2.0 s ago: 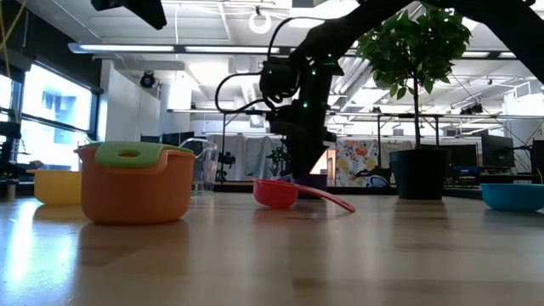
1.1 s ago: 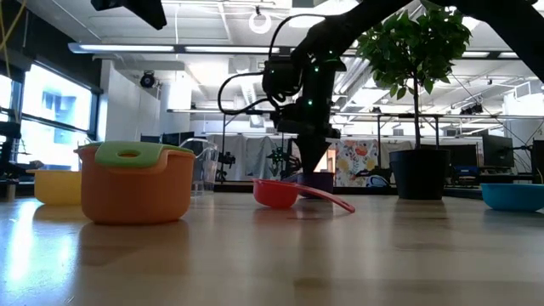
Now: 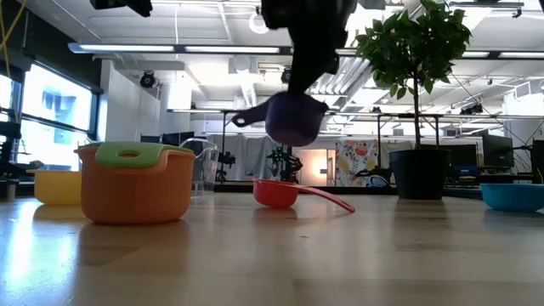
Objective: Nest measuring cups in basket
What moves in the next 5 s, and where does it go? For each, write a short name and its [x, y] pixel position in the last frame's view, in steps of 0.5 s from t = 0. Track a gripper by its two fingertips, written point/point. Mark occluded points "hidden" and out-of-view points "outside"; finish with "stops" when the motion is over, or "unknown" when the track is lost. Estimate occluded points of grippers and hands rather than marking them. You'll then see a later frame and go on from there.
purple measuring cup: [289, 119] [248, 80] [211, 37] [192, 19] [230, 64] [269, 109] [306, 138] [334, 173] [343, 193] stops
robot's left gripper: [148, 17]/[149, 13] [143, 13]/[145, 9] [142, 9]/[145, 4] [144, 7]/[148, 3] [146, 11]/[150, 7] [147, 15]/[151, 11] [146, 14]/[149, 9] [145, 13]/[148, 8] [145, 13]/[148, 8] [145, 13]/[148, 8] [155, 12]/outside
robot's right gripper: [291, 98]/[291, 98] [262, 56]/[262, 56] [243, 23]/[243, 23] [229, 18]/[229, 18] [276, 46]/[276, 46] [317, 93]/[317, 93] [365, 123]/[365, 123] [391, 168]/[391, 168] [402, 169]/[391, 169] [432, 138]/[402, 143] [385, 72]/[381, 80]

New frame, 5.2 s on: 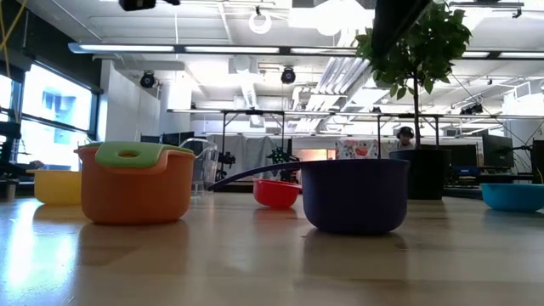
purple measuring cup: [344, 194] [344, 194] [344, 194] [344, 194] [344, 194] [344, 194] [344, 194] [336, 192] [328, 184] [329, 156] [317, 115]
robot's left gripper: [178, 5]/outside [217, 15]/outside [254, 42]/[262, 25] [280, 89]/[292, 72] [288, 133]/[302, 119] [301, 141]/[315, 128] [297, 173]/[313, 162] [299, 187]/[315, 177] [304, 199]/[315, 193] [315, 189]/[316, 188] [322, 137]/[323, 136]
robot's right gripper: [375, 51]/[376, 59] [367, 20]/[374, 27] [362, 25]/[370, 31] [359, 31]/[367, 36] stops

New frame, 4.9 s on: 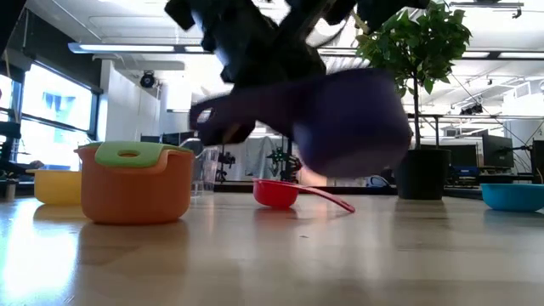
purple measuring cup: [330, 121] [264, 95] [197, 68] [144, 55] [139, 94] [136, 122] [132, 143] [128, 164] [129, 168] [162, 169] [175, 170]
orange measuring cup: [136, 184] [136, 184] [136, 184] [136, 184] [137, 184] [138, 184] [139, 184] [140, 184] [142, 184] [164, 184] [174, 184]
green measuring cup: [135, 174] [135, 174] [135, 174] [135, 174] [136, 174] [137, 174] [137, 174] [137, 174] [140, 174] [169, 176] [180, 177]
robot's left gripper: [319, 155]/[319, 155] [292, 74]/[292, 73] [161, 62]/[162, 61] [123, 80]/[124, 80] [115, 118]/[116, 118] [110, 130]/[111, 130] [94, 131]/[109, 130] [47, 122]/[78, 121] [10, 142]/[42, 142] [89, 165]/[117, 162] [119, 161]/[145, 156]

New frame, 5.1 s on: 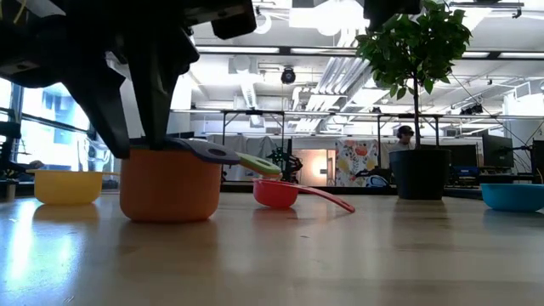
purple measuring cup: [176, 170] [183, 171] [183, 171] [183, 171] [183, 171] [186, 172] [186, 172] [188, 172] [199, 174] stops
orange measuring cup: [175, 184] [179, 184] [179, 184] [179, 184] [179, 184] [183, 184] [183, 184] [183, 184] [196, 184] stops
green measuring cup: [181, 177] [184, 177] [184, 177] [184, 177] [184, 177] [188, 178] [188, 178] [188, 178] [199, 178] stops
robot's left gripper: [122, 159]/[149, 153] [149, 154]/[173, 147] [149, 144]/[169, 135] [149, 152]/[167, 143] [153, 180]/[171, 174] [172, 186]/[190, 181] [186, 183]/[206, 176] [204, 170]/[221, 163] [209, 175]/[227, 168] [194, 172]/[212, 164] [148, 105]/[161, 97]
robot's right gripper: [366, 21]/[370, 31] [344, 19]/[347, 35] [293, 53]/[302, 70] [261, 123]/[275, 137] [273, 165]/[288, 175] [272, 179]/[287, 187] [278, 186]/[294, 194] [268, 176]/[284, 187] [269, 183]/[286, 194] [277, 185]/[293, 194] [294, 138]/[307, 148]

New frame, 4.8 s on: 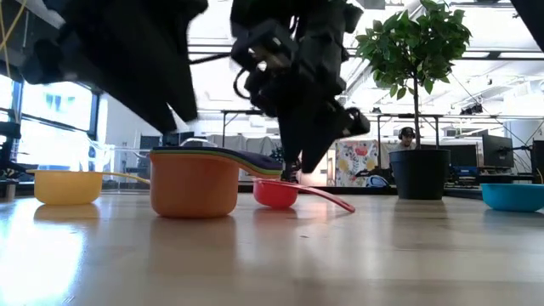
yellow measuring cup: [72, 186] [72, 186] [72, 186] [72, 186] [72, 186] [72, 186] [72, 186] [72, 186] [73, 186] [77, 186] [85, 186]
robot's left gripper: [172, 132]/[188, 123] [120, 71]/[128, 66] [90, 45]/[94, 43] [105, 50]/[108, 48] [85, 94]/[87, 93] [74, 116]/[75, 114] [80, 131]/[81, 130] [89, 149]/[89, 149] [81, 164]/[81, 165] [80, 178]/[79, 180] [84, 178]/[84, 179]
robot's right gripper: [292, 164]/[306, 173] [302, 95]/[315, 108] [318, 26]/[330, 43] outside [395, 16]/[404, 27] [403, 15]/[405, 29] [390, 27]/[391, 39] [383, 35]/[383, 46] [383, 35]/[383, 46] [383, 35]/[383, 46] [378, 33]/[379, 45]

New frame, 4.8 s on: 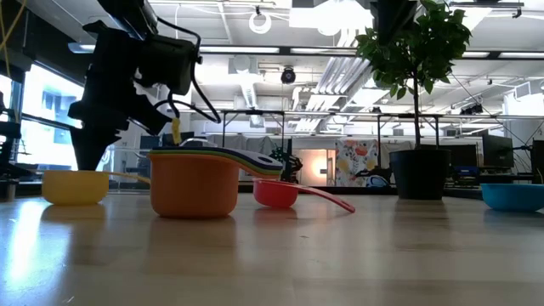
yellow measuring cup: [79, 186] [100, 177] [148, 131] [179, 82] [201, 60] [200, 99] [196, 117] [195, 135] [195, 159] [194, 167] [194, 167]
robot's left gripper: [84, 179]/[83, 179] [100, 169]/[100, 170] [152, 128]/[151, 128] [195, 84]/[194, 84] [220, 63]/[219, 63] [219, 100]/[218, 100] [215, 120]/[214, 120] [215, 129]/[212, 130] [213, 131]/[203, 132] [215, 104]/[201, 104] [189, 56]/[180, 52]
robot's right gripper: [382, 35]/[382, 46] [371, 38]/[372, 48] [355, 45]/[362, 53] [344, 59]/[356, 64] [343, 64]/[355, 69] [342, 68]/[354, 72] [343, 70]/[356, 74] [344, 70]/[356, 74] [344, 70]/[356, 74] [345, 69]/[357, 73] [367, 70]/[378, 73]

